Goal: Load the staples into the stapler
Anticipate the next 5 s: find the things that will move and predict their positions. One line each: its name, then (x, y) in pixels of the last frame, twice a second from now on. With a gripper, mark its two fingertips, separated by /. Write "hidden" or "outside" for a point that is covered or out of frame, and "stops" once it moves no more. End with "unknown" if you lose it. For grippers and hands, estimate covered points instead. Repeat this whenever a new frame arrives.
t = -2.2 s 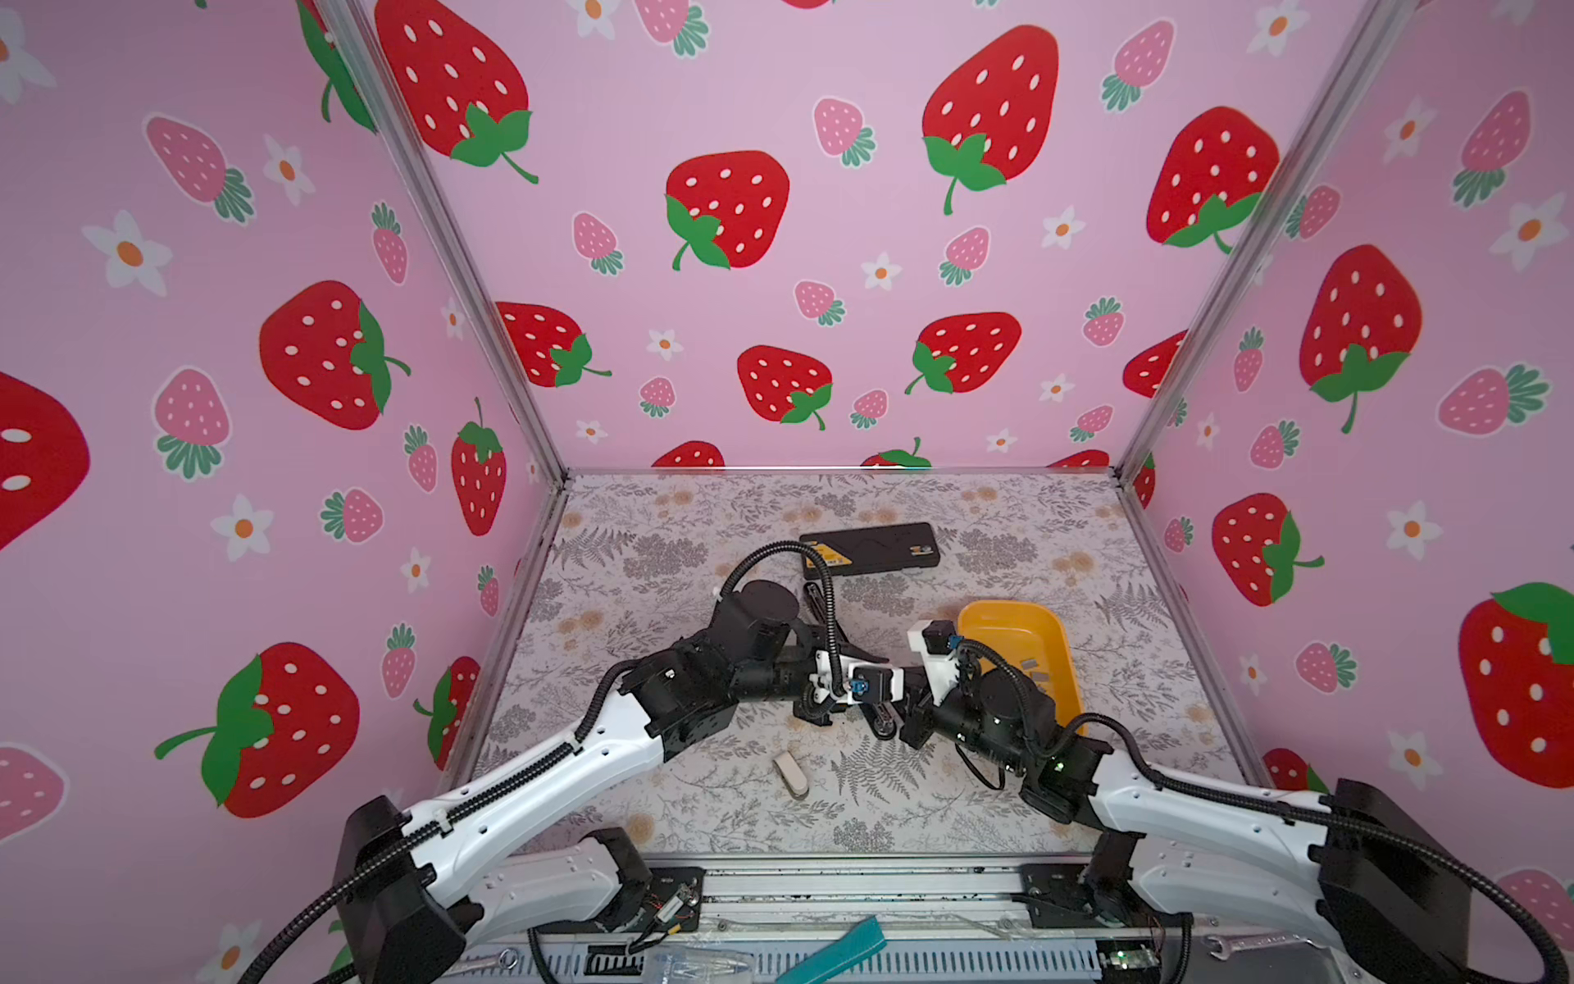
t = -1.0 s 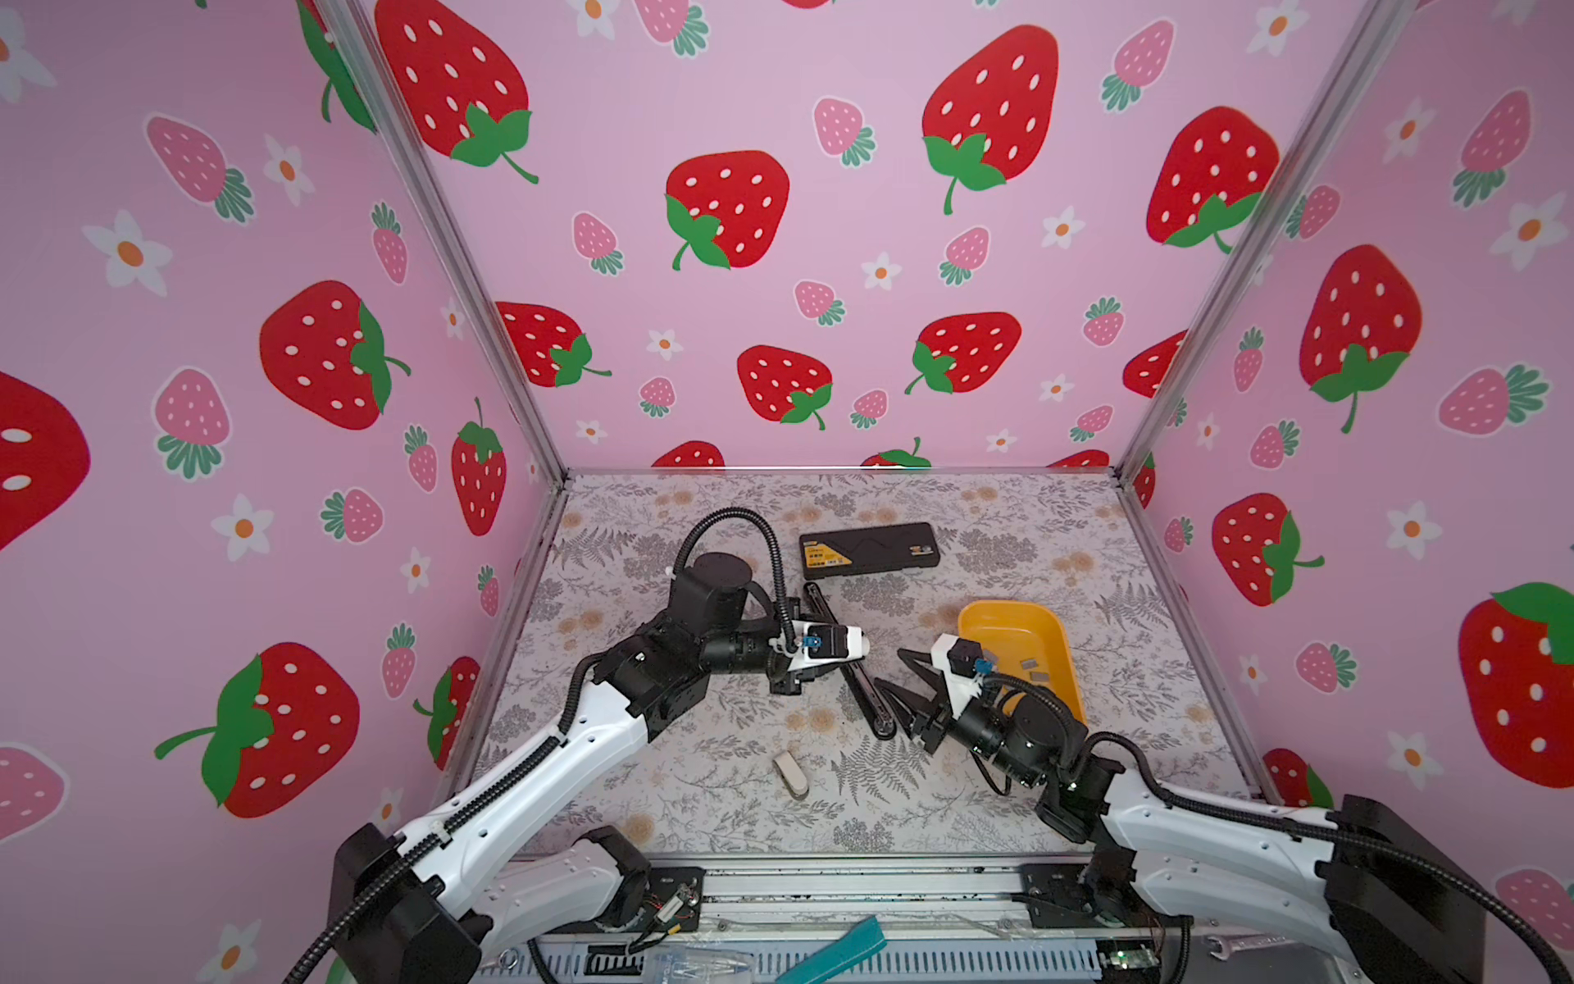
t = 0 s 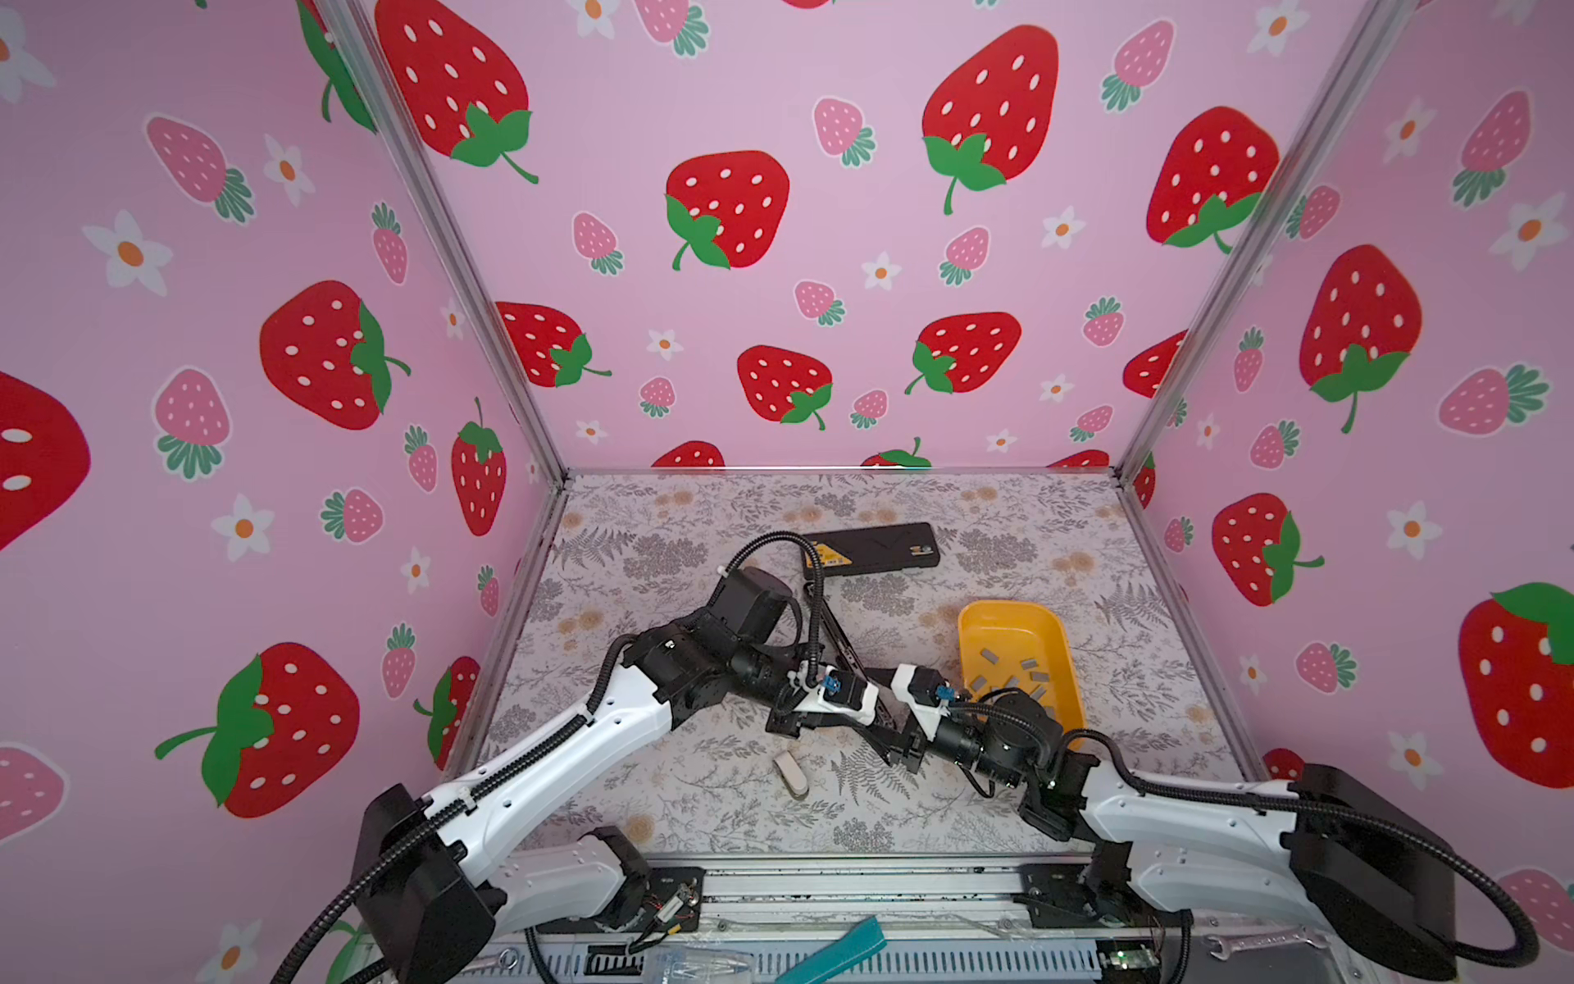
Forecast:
robot's left gripper: (869, 707)/(864, 727) (860, 678)/(857, 698) (880, 707)/(874, 726) (881, 708)/(875, 727) (878, 668)/(869, 721) (801, 573)/(820, 620) (783, 563)/(804, 604) (773, 560)/(796, 602) (785, 585)/(798, 638) (790, 602)/(796, 658) (794, 605)/(801, 659)
robot's right gripper: (844, 720)/(863, 678) (844, 720)/(869, 670) (842, 727)/(857, 690) (842, 725)/(853, 694) (846, 704)/(855, 687) (794, 670)/(807, 661) (809, 687)/(822, 679) (819, 688)/(833, 681) (815, 700)/(839, 689) (811, 704)/(849, 686) (842, 666)/(878, 653)

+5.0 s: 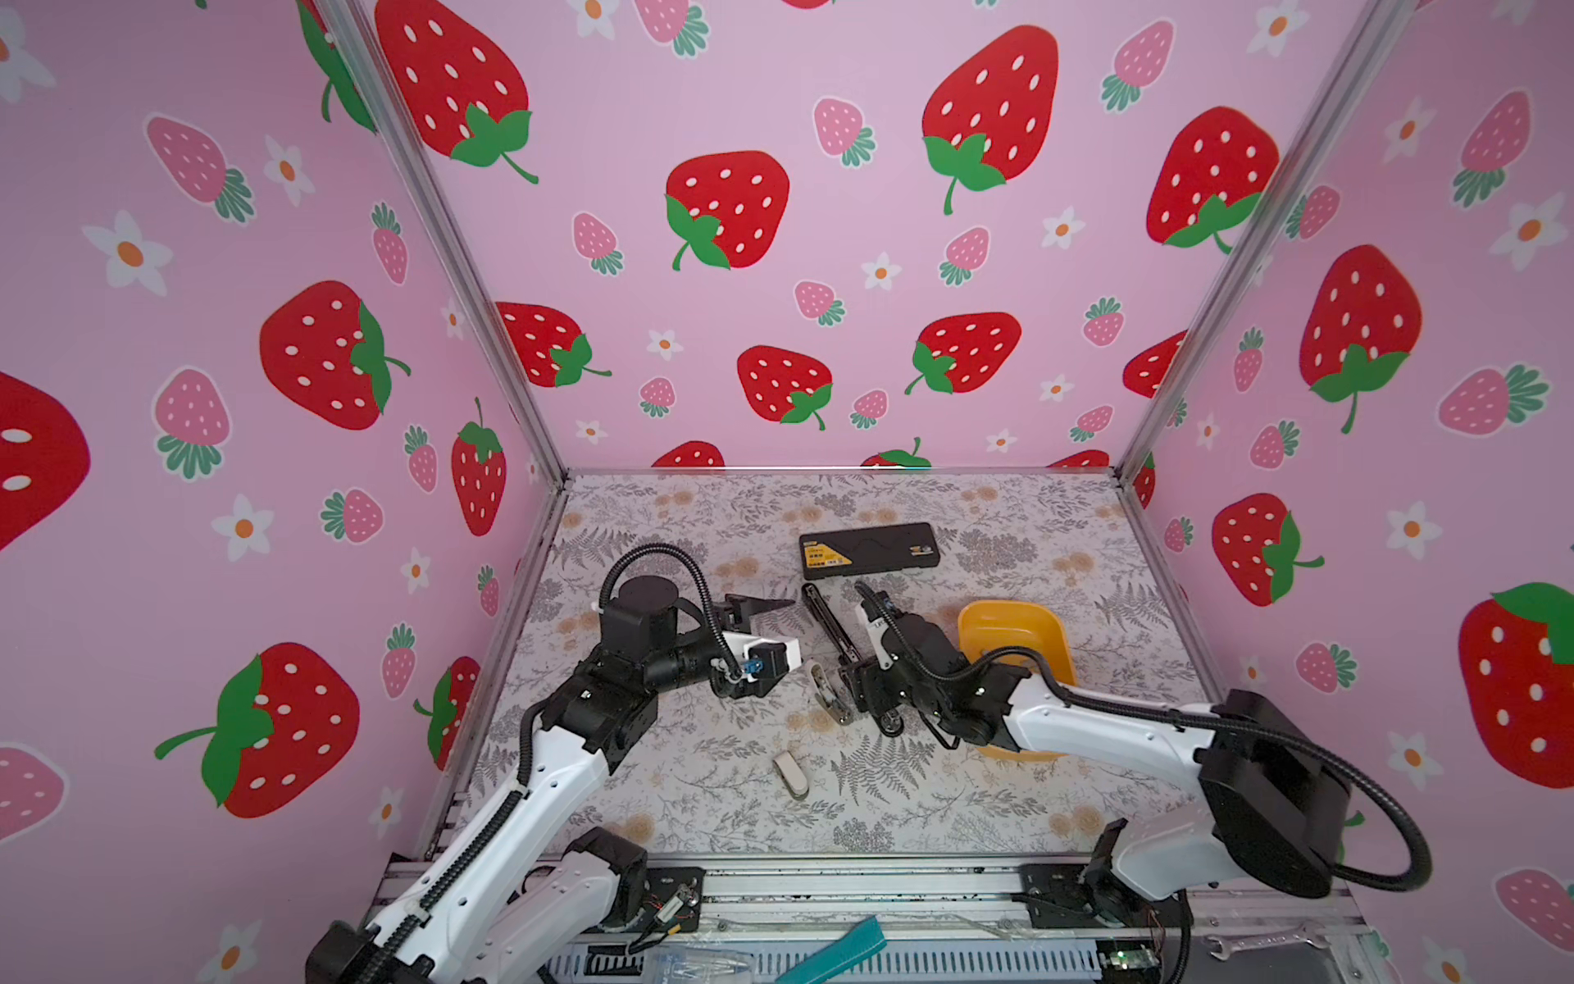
robot's left gripper: (794, 605)/(801, 659) (828, 702)/(809, 756) (807, 758)/(779, 797) (810, 766)/(785, 799) (810, 769)/(787, 797) (800, 775)/(790, 786) (825, 713)/(819, 729) (833, 667)/(831, 684) stops
robot's right gripper: (842, 666)/(878, 653) (899, 639)/(935, 633) (904, 635)/(940, 629) (900, 638)/(936, 632) (898, 639)/(933, 634) (898, 639)/(934, 634) (893, 642)/(930, 635) (884, 665)/(908, 647) (863, 683)/(880, 663) (855, 680)/(868, 666) (854, 678)/(864, 667)

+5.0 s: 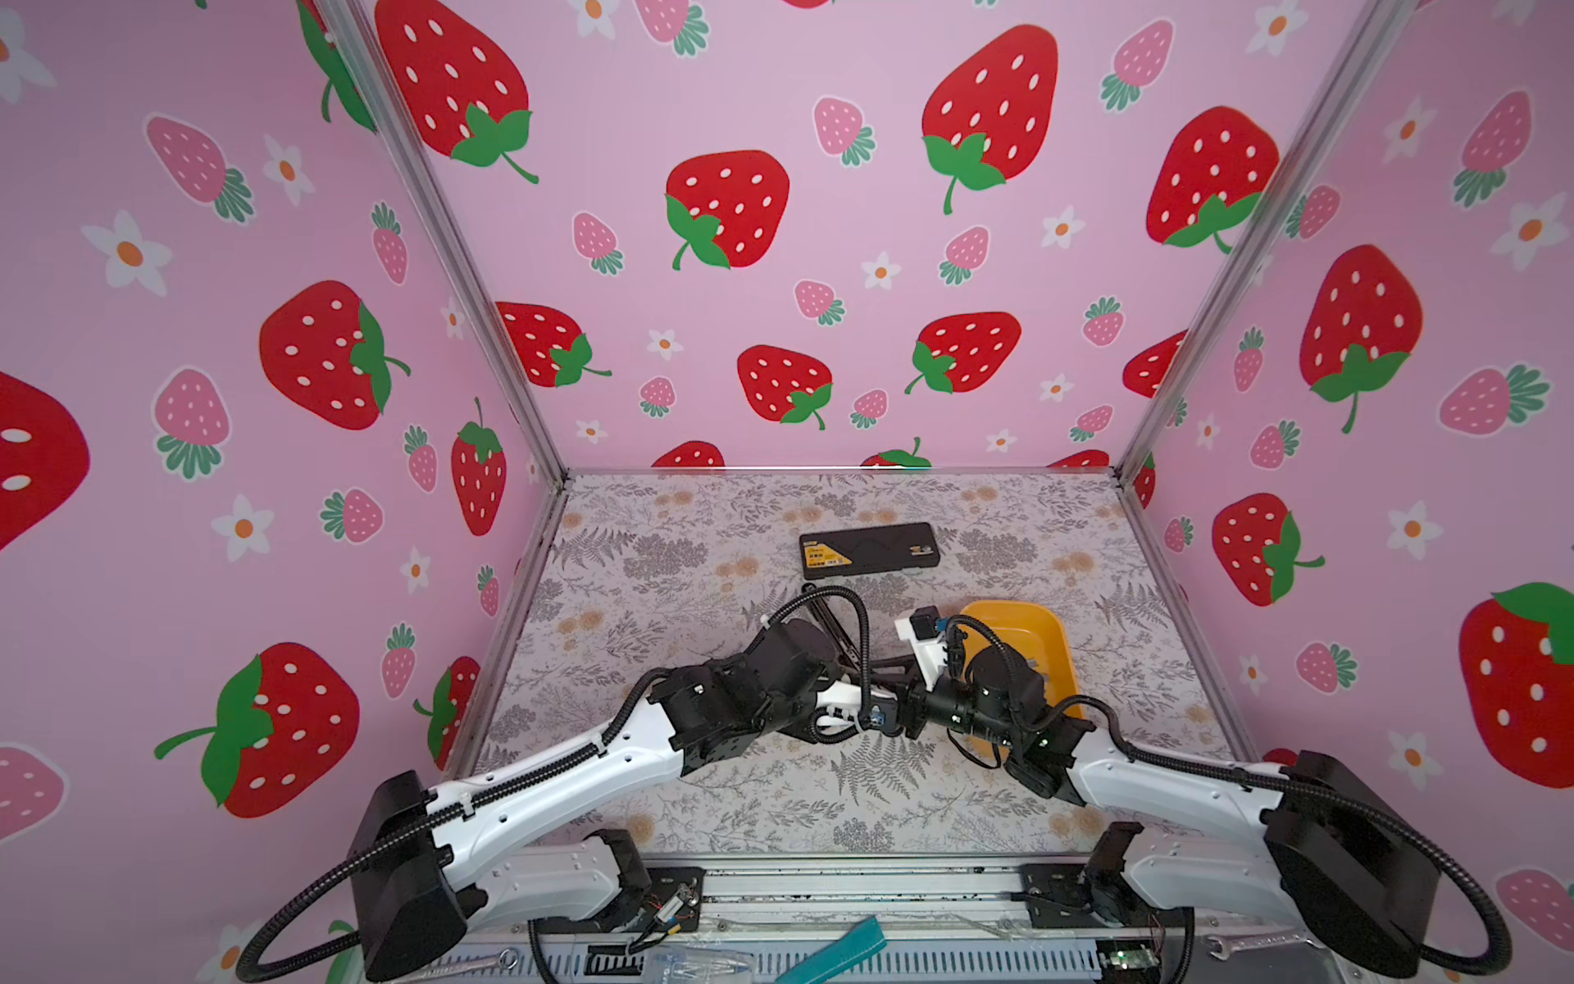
robot's left gripper: (842, 672)/(840, 689) (846, 675)/(844, 692) (858, 682)/(856, 701) (865, 691)/(863, 710) (843, 652)/(844, 672) (851, 669)/(850, 689) (860, 693)/(857, 713) (863, 707)/(859, 728) (861, 715)/(857, 736) (850, 618)/(860, 673) (708, 601)/(774, 613)
robot's right gripper: (854, 678)/(864, 667) (855, 676)/(864, 668) (848, 678)/(857, 670) (841, 684)/(850, 675) (883, 674)/(906, 647) (870, 724)/(891, 673) (840, 738)/(856, 688) (835, 740)/(848, 698) (830, 733)/(835, 713) (831, 715)/(838, 698) (804, 692)/(817, 682)

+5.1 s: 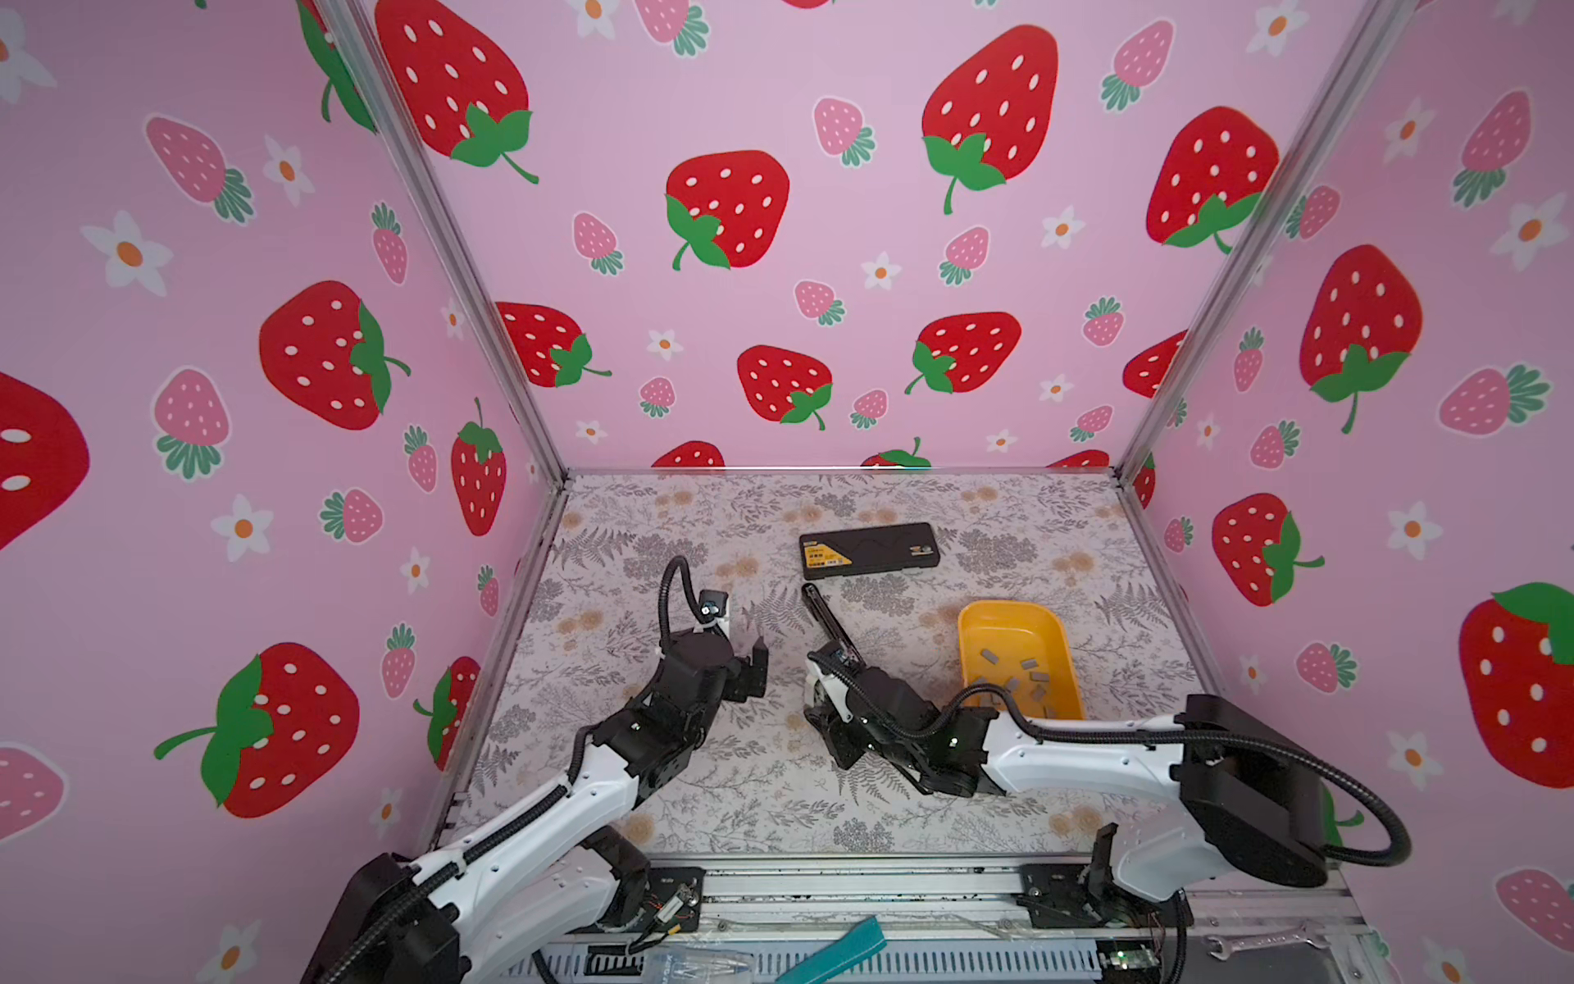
small beige stapler: (817, 708) hidden hidden hidden (821, 740) stops
robot's left gripper: (694, 631)/(758, 640) (655, 623)/(722, 617) (660, 630)/(725, 625) (660, 630)/(725, 624) (662, 631)/(727, 624) (675, 630)/(738, 628) (684, 630)/(746, 632) stops
robot's right gripper: (807, 712)/(819, 703) (810, 733)/(823, 724) (810, 742)/(823, 734) (809, 746)/(825, 735) (808, 734)/(832, 719) (936, 630)/(956, 628) (1004, 641)/(1023, 644) (983, 642)/(1003, 644) (982, 647)/(1003, 650) (979, 655)/(995, 657) (981, 642)/(998, 643)

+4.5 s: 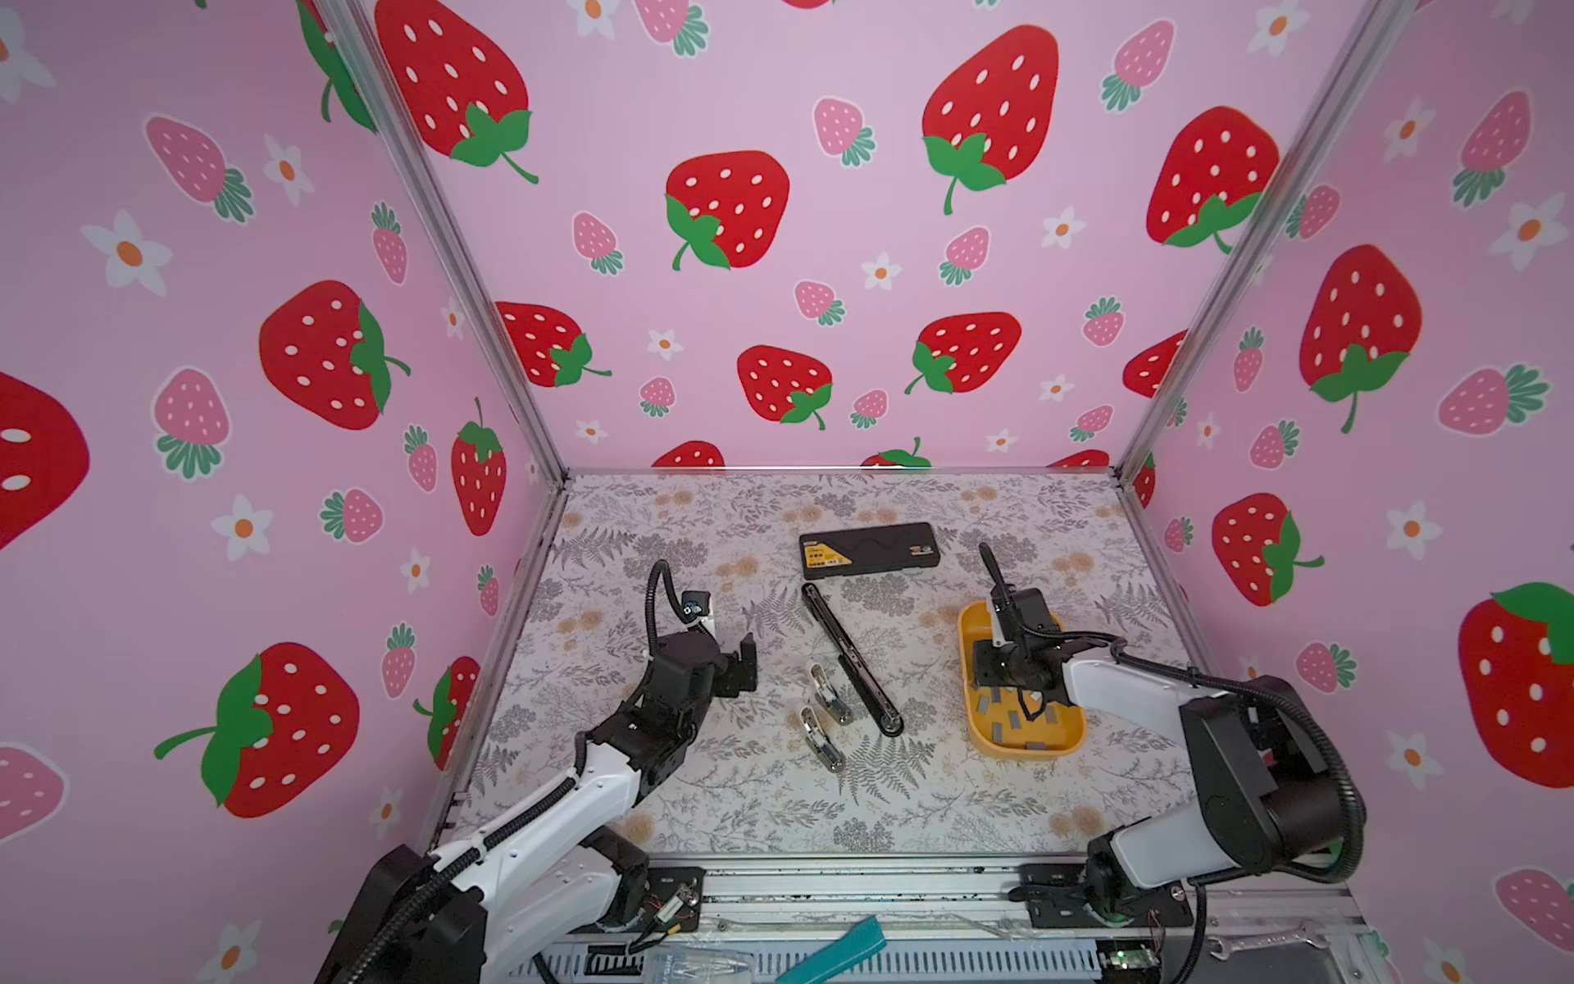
robot's right gripper: (979, 655)/(995, 657) (981, 642)/(998, 643) (983, 646)/(993, 647) (984, 644)/(990, 645) (988, 643)/(994, 644) (983, 629)/(989, 629) (920, 670)/(925, 668) (849, 716)/(854, 713) (829, 729)/(834, 726) (819, 732)/(823, 728) (816, 736)/(820, 733)

